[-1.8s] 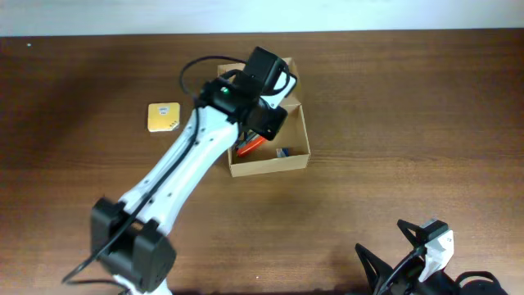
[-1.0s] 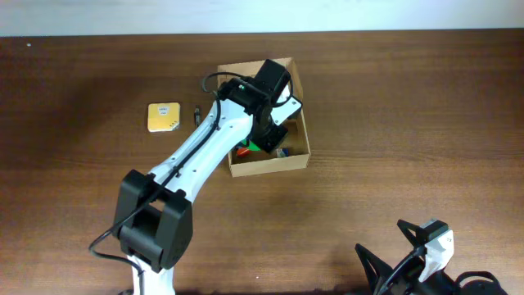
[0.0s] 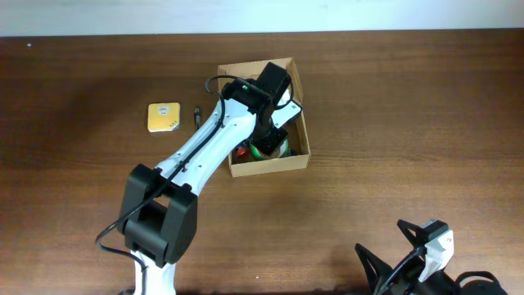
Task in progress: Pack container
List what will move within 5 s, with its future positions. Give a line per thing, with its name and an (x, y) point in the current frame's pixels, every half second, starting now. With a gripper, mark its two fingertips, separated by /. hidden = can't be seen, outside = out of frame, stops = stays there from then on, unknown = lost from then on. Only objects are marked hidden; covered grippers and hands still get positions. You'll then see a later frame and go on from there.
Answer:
yellow sticky note pack: (164, 117) (164, 117) hidden (164, 117) (164, 117) (164, 117) (164, 117) (163, 117) (163, 117) (163, 112) (164, 103)
robot's left gripper: (265, 141)/(273, 148) (258, 127)/(268, 135) (136, 88)/(181, 95) (142, 109)/(181, 112) (150, 111)/(186, 114) (147, 110)/(183, 114) (145, 117)/(180, 119) (149, 121)/(181, 120) (152, 121)/(179, 121) (154, 124)/(178, 124) (154, 111)/(177, 110)

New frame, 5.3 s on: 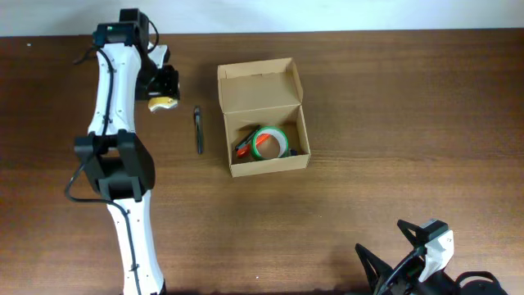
yellow sticky note pack: (164, 98) (204, 93) (234, 99) (247, 121) (245, 140) (247, 148) (246, 150) stops
robot's left gripper: (156, 99)/(180, 98) (207, 85)/(231, 89) (230, 87)/(257, 96) (241, 121)/(263, 129) (238, 137)/(259, 145) (232, 135)/(266, 148) (227, 126)/(262, 140) (121, 122)/(171, 125) (157, 139)/(195, 137) (166, 149)/(201, 144) (175, 133)/(211, 131)

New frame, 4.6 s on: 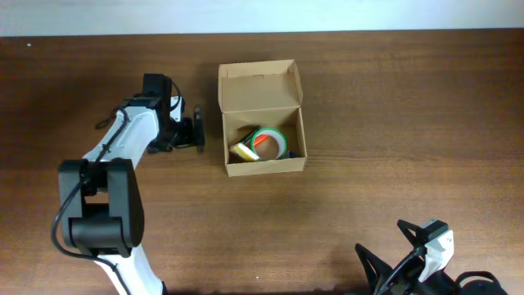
black pen: (198, 129) (198, 129) (198, 129) (197, 129) (195, 129) (200, 111) (247, 111) (250, 114) (260, 120) (262, 138) (264, 153)
robot's left gripper: (168, 147)/(202, 141) (174, 137)/(210, 134) (179, 132)/(207, 131) (184, 139)/(204, 138) (194, 139)/(195, 139) (193, 113)/(194, 113) (243, 113)/(244, 113) (247, 117)/(247, 118) (256, 124)/(256, 125) (254, 120)/(258, 128) (247, 107)/(265, 138)

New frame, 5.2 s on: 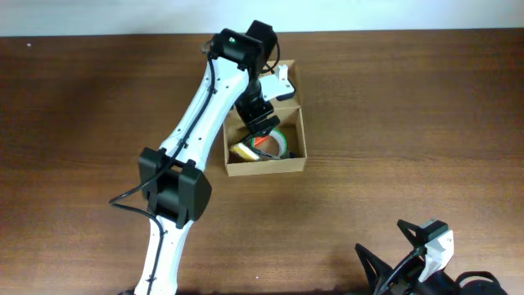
robot's left gripper: (247, 105)/(266, 135) (248, 80)/(274, 110) (227, 84)/(261, 104) (198, 70)/(199, 70) (182, 49)/(182, 49) (207, 86)/(207, 86) (217, 96)/(217, 96) (224, 99)/(224, 99) (233, 97)/(233, 97) (235, 94)/(235, 94) (234, 81)/(234, 81)
robot's right gripper: (357, 245)/(396, 223) (355, 246)/(392, 221) (338, 189)/(382, 172) (322, 84)/(322, 84) (385, 65)/(385, 65) (347, 94)/(347, 94) (315, 99)/(315, 99) (302, 103)/(302, 103) (291, 97)/(291, 97) (291, 95)/(291, 95) (293, 88)/(293, 88)

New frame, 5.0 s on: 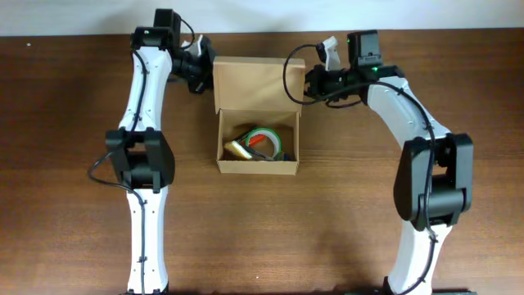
cardboard box with hinged lid: (259, 116) (258, 124) (258, 139) stops
robot's left gripper: (234, 80)/(234, 80) (232, 72)/(232, 72) (239, 89)/(239, 89) (226, 87)/(226, 87) (202, 87)/(202, 87) (198, 87)/(198, 87) (192, 88)/(203, 86) (177, 86)/(217, 79) (155, 65)/(203, 66) (134, 129)/(187, 129) (131, 177)/(183, 180)
robot's right gripper: (293, 87)/(293, 87) (296, 86)/(296, 86) (294, 100)/(294, 100) (264, 134)/(264, 134) (263, 140)/(263, 140) (262, 149)/(262, 149) (263, 150)/(263, 150) (237, 136)/(270, 115) (285, 131)/(317, 105) (332, 152)/(369, 118) (334, 215)/(367, 177)

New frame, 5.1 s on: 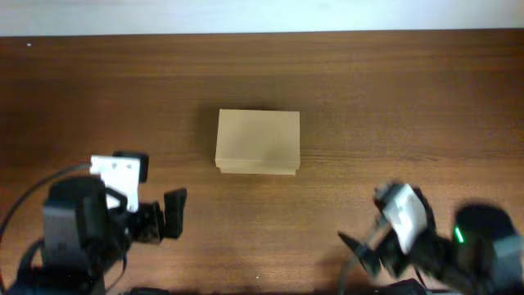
robot's left gripper: (132, 185)/(183, 189) (146, 209)/(193, 218) (158, 184)/(202, 194) (167, 177)/(207, 186) (154, 185)/(196, 189) (150, 203)/(191, 204) (148, 204)/(190, 210) stops
robot's right gripper: (339, 229)/(373, 189) (360, 290)/(399, 247) (360, 291)/(399, 248) (360, 291)/(399, 248) (360, 291)/(399, 248) (360, 291)/(399, 248) (360, 291)/(399, 248) (360, 291)/(399, 248) (359, 293)/(397, 250) (353, 263)/(393, 225) (351, 219)/(392, 203)

